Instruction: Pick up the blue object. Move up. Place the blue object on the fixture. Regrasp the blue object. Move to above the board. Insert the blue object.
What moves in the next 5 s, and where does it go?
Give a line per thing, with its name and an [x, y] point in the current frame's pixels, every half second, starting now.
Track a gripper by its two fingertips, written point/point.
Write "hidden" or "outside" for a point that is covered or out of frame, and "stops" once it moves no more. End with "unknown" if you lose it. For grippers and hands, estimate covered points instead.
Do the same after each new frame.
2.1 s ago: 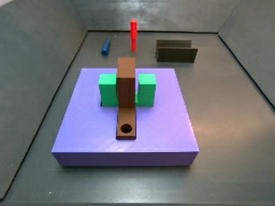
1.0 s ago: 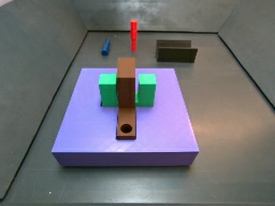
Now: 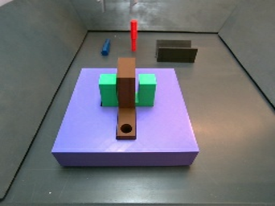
gripper: [130, 12]/[104, 11] [116, 21]/[91, 20] [114, 27]/[89, 26] [114, 37]/[89, 37] [114, 46]/[89, 46] [114, 52]/[90, 51] [114, 52]/[90, 51] [114, 52]/[90, 51] [113, 54]/[89, 52] [107, 53]/[96, 52] [108, 53]/[97, 53]

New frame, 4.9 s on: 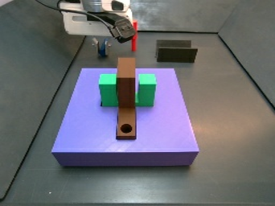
blue hexagonal peg: [103, 47] [105, 47] [104, 41] [106, 27] [108, 12] hidden hidden hidden hidden [163, 1] [172, 6]
gripper: [108, 54]/[97, 53] [109, 53]/[98, 53] [109, 52]/[98, 52] [109, 38]/[97, 38] [113, 17]/[102, 16] outside outside outside outside outside [179, 1]/[165, 3]

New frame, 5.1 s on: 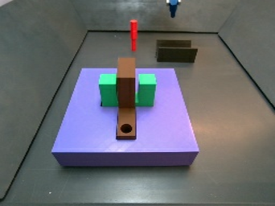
blue hexagonal peg: [173, 7] [178, 18] [179, 27] [179, 34] [180, 37] [181, 40] [183, 42] stops
gripper: [181, 2]/[167, 4] [186, 13]/[172, 15] [186, 24]/[173, 26] [186, 29]/[173, 31] [186, 35]/[173, 37] [188, 38]/[176, 40] [190, 40]/[178, 43] [190, 41]/[178, 44] [197, 40]/[170, 45] [204, 26]/[175, 32] [213, 17]/[183, 24]

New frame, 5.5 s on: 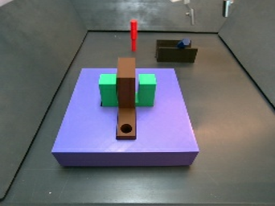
gripper: [225, 14]/[195, 23] [236, 11]/[205, 21] [241, 8]/[210, 19] [238, 8]/[207, 19] [232, 4]/[201, 10] [223, 11]/[193, 15] [210, 22]/[181, 24] [203, 31]/[175, 33] [199, 35]/[171, 39] [196, 40]/[169, 46] [197, 42]/[170, 47]

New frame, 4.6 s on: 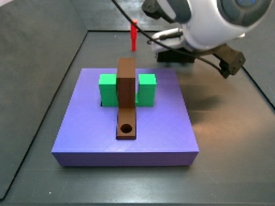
gripper: [196, 42]/[169, 47] [197, 42]/[170, 46] [193, 41]/[176, 43] [192, 42]/[179, 43] [192, 42]/[179, 44] [193, 41]/[180, 42] outside/[188, 0] outside outside outside outside

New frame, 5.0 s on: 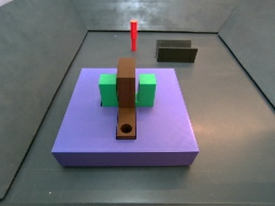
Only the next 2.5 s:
blue hexagonal peg: hidden [122, 11] [123, 43] [123, 82] [123, 99] [122, 106]
gripper: outside outside [137, 27]/[103, 29] [139, 74]/[110, 76] [134, 88]/[106, 89] [134, 97]/[109, 98]

